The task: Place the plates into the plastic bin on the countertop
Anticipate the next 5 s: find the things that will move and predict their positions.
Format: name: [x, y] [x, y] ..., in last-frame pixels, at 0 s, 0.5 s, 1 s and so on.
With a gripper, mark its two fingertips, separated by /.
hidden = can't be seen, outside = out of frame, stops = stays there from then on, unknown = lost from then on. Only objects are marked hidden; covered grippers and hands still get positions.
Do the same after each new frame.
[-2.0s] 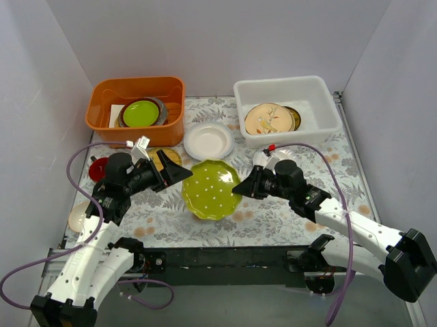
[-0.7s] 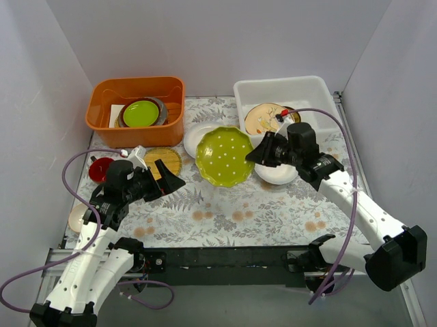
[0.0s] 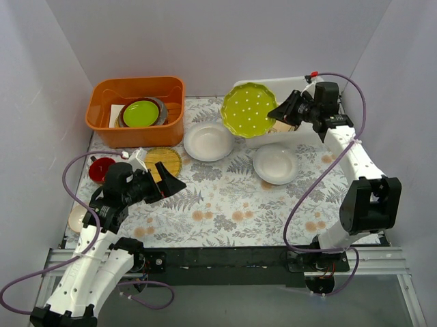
green polka-dot plate: [249, 110] [266, 106] [273, 107] [272, 111] [271, 115] [271, 118] stops
robot's left gripper: [168, 191]/[185, 184] [170, 192]/[187, 186] [171, 193]/[187, 186] [171, 192]/[188, 186] [171, 193]/[187, 187] [170, 193]/[187, 186] [170, 193]/[187, 186] [170, 192]/[186, 186] [166, 191]/[181, 181] [168, 199]/[178, 181] [189, 196]/[202, 179]
robot's right gripper: [270, 114]/[271, 115] [286, 111]/[288, 113] [290, 112]/[292, 114] [291, 117]/[292, 119] [287, 121]/[289, 123] [284, 116]/[291, 124] [293, 113]/[302, 122] [304, 87]/[315, 95] [265, 116]/[277, 119] [245, 151]/[257, 154] [245, 151]/[257, 154]

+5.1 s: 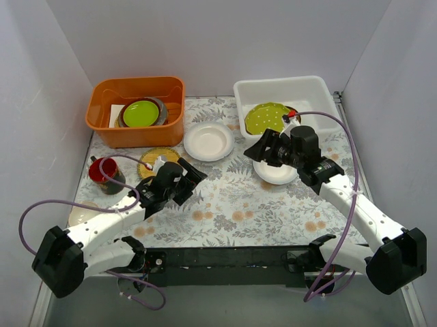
large white plate: [209, 141] [209, 141] [209, 141] [209, 141] [209, 141] [209, 141] [209, 141] [211, 140] [210, 151] [221, 160] [221, 163]
robot's left gripper: [192, 192]/[205, 175] [200, 185]/[213, 171] [209, 175]/[220, 161] [212, 176]/[222, 162] [213, 172]/[220, 159] [213, 162]/[220, 150] [213, 158]/[215, 154] [213, 157]/[214, 155] [210, 167]/[211, 165] [211, 173]/[212, 171] [207, 174]/[208, 172]
robot's right gripper: [245, 152]/[257, 155] [247, 157]/[259, 159] [248, 159]/[260, 162] [248, 162]/[261, 164] [249, 163]/[261, 165] [251, 167]/[263, 169] [253, 168]/[265, 171] [253, 171]/[265, 173] [253, 171]/[265, 173] [252, 173]/[265, 175] [250, 178]/[263, 181]

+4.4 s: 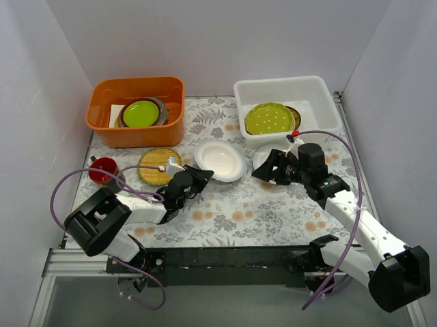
large white plate: [221, 160] [221, 163] [223, 166] [229, 175] [235, 177] [234, 181] [236, 171] [243, 147] [261, 129] [274, 117] [280, 111]
robot's left gripper: [211, 172]/[212, 170] [207, 174]/[208, 172] [208, 178]/[209, 177] [211, 187]/[212, 185] [218, 192]/[219, 191] [215, 196]/[216, 195] [207, 194]/[215, 187] [194, 187]/[210, 179] [185, 193]/[206, 184] [178, 197]/[202, 188] [176, 200]/[202, 194]
robot's right gripper: [253, 173]/[265, 175] [251, 178]/[264, 181] [246, 179]/[257, 182] [246, 177]/[254, 181] [251, 178]/[252, 179] [250, 181]/[251, 182] [253, 173]/[254, 173] [259, 148]/[260, 149] [280, 129]/[281, 130] [291, 116]/[293, 117] [293, 117]/[295, 118]

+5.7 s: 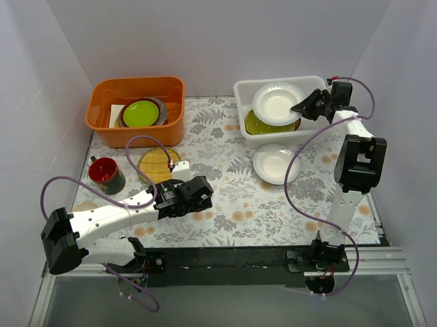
large white plate: [279, 104] [275, 110] [270, 115] stops
robot's left gripper: [180, 205]/[205, 200] [180, 206]/[206, 201] [180, 208]/[206, 203] [180, 209]/[206, 204] [182, 210]/[207, 205] [207, 207]/[230, 200] [236, 203]/[253, 193] [249, 196]/[263, 186] [262, 187]/[268, 181] [261, 183]/[267, 178] [264, 173]/[268, 170]
robot's right gripper: [293, 109]/[294, 110] [289, 115]/[290, 116] [284, 118]/[286, 121] [286, 111]/[292, 119] [303, 103]/[310, 112] [300, 106]/[309, 114] [296, 126]/[307, 133] [297, 143]/[309, 149] [293, 159]/[305, 165] [291, 166]/[303, 172] [289, 171]/[302, 177]

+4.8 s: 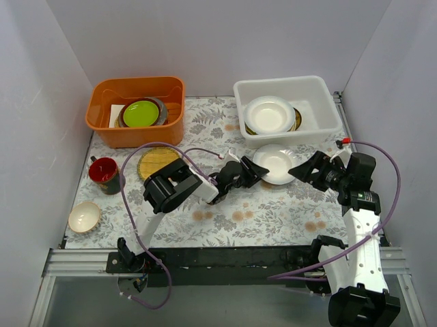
smaller white plate: [276, 164] [275, 166] [267, 176] [267, 177] [272, 180] [275, 183] [275, 183] [277, 178] [279, 162] [284, 138] [283, 113]
robot's left gripper: [262, 175]/[267, 170] [263, 175]/[265, 173] [253, 184]/[254, 182] [253, 187]/[255, 185] [257, 184]/[258, 183] [261, 190]/[263, 189] [258, 189]/[263, 187] [252, 181]/[270, 175] [230, 176]/[253, 174] [211, 177]/[236, 177] [206, 187]/[231, 188]
robot's right gripper: [290, 170]/[302, 176] [289, 174]/[301, 180] [289, 174]/[301, 180] [289, 175]/[302, 181] [288, 177]/[300, 182] [292, 181]/[294, 182] [292, 180]/[292, 181] [292, 177]/[292, 177] [295, 162]/[296, 162] [300, 139]/[301, 139] [299, 114]/[300, 115]

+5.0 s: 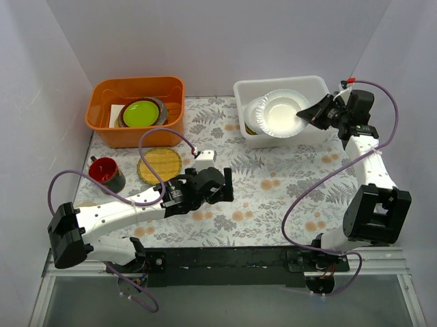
smaller white plate: [283, 113] [279, 113] [276, 108] [270, 109] [268, 114] stops
robot's left gripper: [206, 188]/[232, 189] [215, 207]/[241, 211] [215, 212]/[241, 215] [210, 217]/[236, 220] [209, 223]/[234, 225] [209, 227]/[235, 230] [209, 227]/[235, 230] [206, 225]/[232, 225] [199, 223]/[224, 221] [199, 219]/[223, 213] [205, 208]/[224, 198]
robot's right gripper: [299, 114]/[299, 114] [293, 113]/[293, 113] [291, 108]/[291, 109] [283, 110]/[283, 110] [281, 116]/[281, 117] [284, 115]/[284, 116] [280, 110]/[287, 117] [294, 106]/[304, 113] [296, 116]/[307, 121] [263, 142]/[275, 144] [250, 162]/[260, 163]

